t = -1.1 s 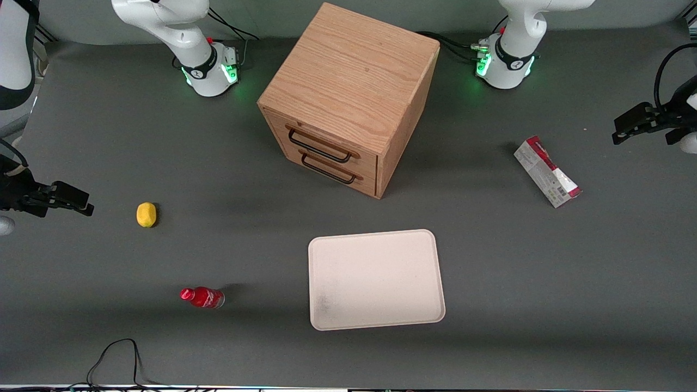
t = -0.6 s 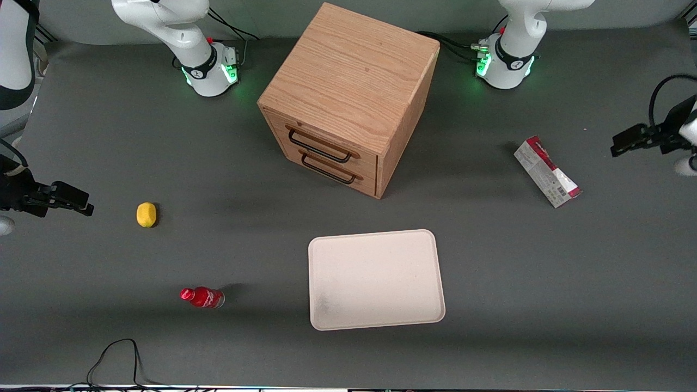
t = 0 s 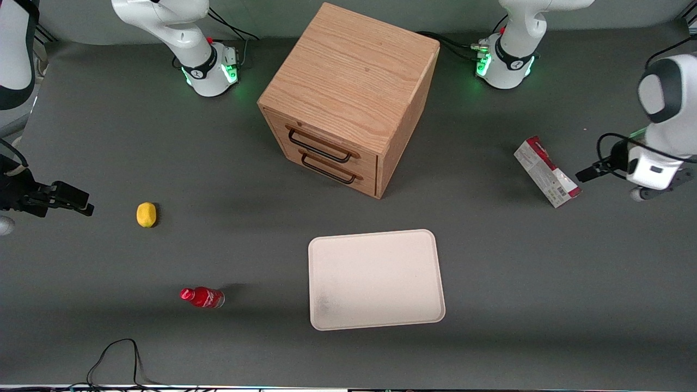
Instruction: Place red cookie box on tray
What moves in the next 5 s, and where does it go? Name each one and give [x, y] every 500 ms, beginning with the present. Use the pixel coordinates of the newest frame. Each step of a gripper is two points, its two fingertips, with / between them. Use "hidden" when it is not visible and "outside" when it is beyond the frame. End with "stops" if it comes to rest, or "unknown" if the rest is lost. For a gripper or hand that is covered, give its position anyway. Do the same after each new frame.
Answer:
red and white cookie box: [547, 172] [549, 172] [551, 172] [562, 178] [561, 200] [496, 217] [442, 238] [431, 250] [421, 259] stops
gripper: [579, 177]/[608, 163] [547, 180]/[570, 165] [544, 173]/[553, 168] [559, 177]/[561, 176] [575, 202]/[578, 202] [491, 216]/[494, 216] [427, 250]/[430, 250] [418, 258]/[421, 257] [413, 265]/[429, 262] [411, 272]/[442, 266] [478, 259]/[515, 251]

